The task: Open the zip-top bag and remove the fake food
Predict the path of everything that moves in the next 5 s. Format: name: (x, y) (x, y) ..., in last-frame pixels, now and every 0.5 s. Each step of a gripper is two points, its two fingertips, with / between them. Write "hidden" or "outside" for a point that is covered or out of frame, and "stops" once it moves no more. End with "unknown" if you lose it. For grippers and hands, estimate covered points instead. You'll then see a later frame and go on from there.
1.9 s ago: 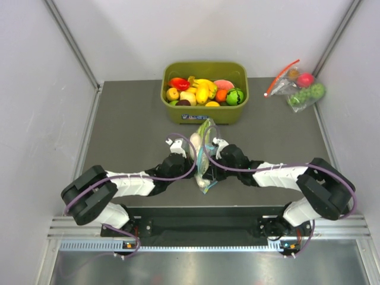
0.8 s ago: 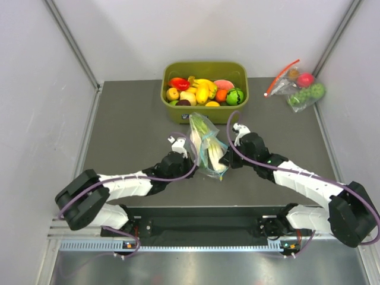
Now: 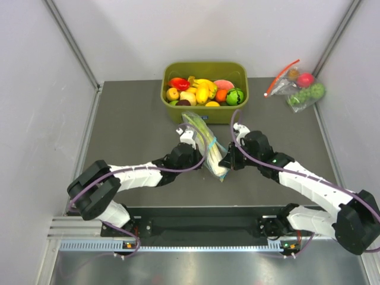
clear zip-top bag with blue seal: (204, 145) (201, 139) (193, 133) (188, 132) (186, 131) (187, 133) (184, 134) (183, 136) (184, 136) (185, 137) (188, 138)
fake celery stalk: (207, 145) (212, 154) (219, 153) (235, 147) (246, 130) (225, 94) (212, 66) (209, 80) (208, 85) stops
fake white radish: (197, 147) (192, 137) (186, 131) (184, 132) (181, 132) (178, 138) (176, 142) (175, 142) (176, 143) (177, 144) (181, 146)
fake green cucumber: hidden hidden hidden (190, 139) (187, 140) (181, 146) (179, 149) (178, 150) (178, 151) stops
robot's left gripper: (204, 158)/(204, 158) (197, 147)/(197, 147) (188, 137)/(188, 137) (178, 133)/(178, 133) (177, 132)/(177, 132) (174, 137)/(174, 137) (173, 142)/(173, 142) (173, 144)/(173, 144) (173, 145)/(173, 145) (175, 143)/(175, 143) (179, 143)/(179, 143)
robot's right gripper: (221, 163)/(221, 163) (227, 172)/(227, 172) (238, 167)/(238, 167) (255, 165)/(255, 165) (265, 157)/(265, 157) (237, 112)/(237, 112) (231, 82)/(231, 82) (226, 97)/(227, 96) (223, 94)/(235, 80) (225, 111)/(238, 97) (211, 145)/(216, 139)

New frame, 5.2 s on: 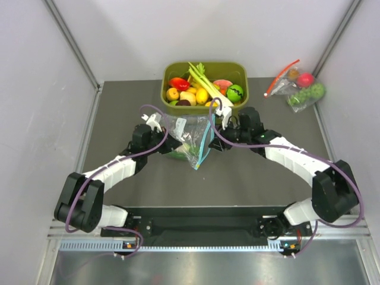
clear zip-top bag with blue seal: (189, 139) (190, 140) (190, 144) (189, 146) (188, 148) (187, 144) (185, 142) (185, 142) (185, 143) (187, 145) (188, 146)
fake white radish: (183, 147) (186, 147) (186, 147) (185, 147) (184, 147) (189, 148) (203, 140) (219, 119) (229, 83) (226, 71) (221, 81)
fake green cucumber: (179, 155) (179, 155) (179, 157) (179, 159) (179, 161) (176, 158) (172, 157) stops
robot's left gripper: (181, 143)/(181, 143) (185, 142)/(185, 142) (186, 146)/(186, 146) (188, 149)/(188, 149) (190, 151)/(190, 151) (184, 147)/(184, 147) (178, 147)/(178, 147) stops
robot's right gripper: (209, 145)/(212, 141) (205, 147)/(207, 144) (197, 158)/(203, 149) (194, 155)/(202, 144) (195, 149)/(197, 147) (204, 151)/(204, 151) (217, 141)/(217, 141) (235, 124)/(235, 124) (251, 85)/(251, 85) (238, 67)/(238, 67) (232, 90)/(244, 86)

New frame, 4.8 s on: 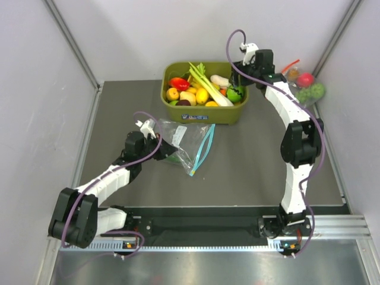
fake green cucumber: (171, 159) (172, 159) (172, 159) (173, 159) (174, 159) (174, 161) (178, 161) (182, 159) (188, 156) (194, 155) (197, 157)
robot's left gripper: (177, 149)/(177, 149) (177, 149)/(177, 149) (178, 148)/(178, 148) (179, 148)/(179, 148) (182, 150)/(182, 150) (182, 150)/(182, 150) (183, 153)/(183, 153) (183, 154)/(183, 154) (178, 155)/(178, 155) (175, 157)/(175, 157) (174, 157)/(174, 157)
robot's right gripper: (230, 81)/(242, 77) (226, 109)/(234, 104) (212, 148)/(216, 145) (201, 154)/(205, 150) (192, 158)/(195, 154) (187, 167)/(192, 162) (180, 173)/(185, 165) (180, 170)/(182, 166) (190, 169)/(191, 168) (199, 163)/(200, 162) (204, 158)/(205, 157)

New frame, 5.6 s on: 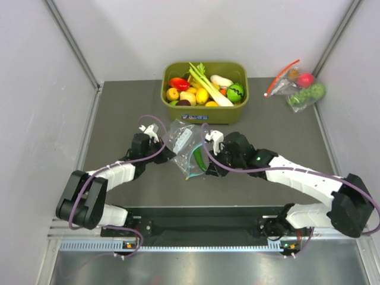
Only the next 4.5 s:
fake green cucumber: (200, 160) (225, 136) (235, 108) (226, 76) (217, 84) stops
robot's left gripper: (175, 154)/(175, 154) (176, 150)/(176, 150) (175, 149)/(175, 149) (173, 149)/(173, 149) (173, 151)/(173, 151) (172, 150)/(172, 150) (167, 155)/(173, 155) (150, 156)/(166, 155) (120, 127)/(142, 123) (118, 125)/(141, 122)
robot's right gripper: (207, 171)/(208, 170) (228, 175)/(228, 174) (243, 120)/(244, 119) (228, 81)/(229, 80) (218, 96)/(233, 89) (229, 97)/(247, 88) (246, 123)/(267, 117) (248, 125)/(268, 120) (257, 120)/(280, 117) (264, 120)/(287, 118)

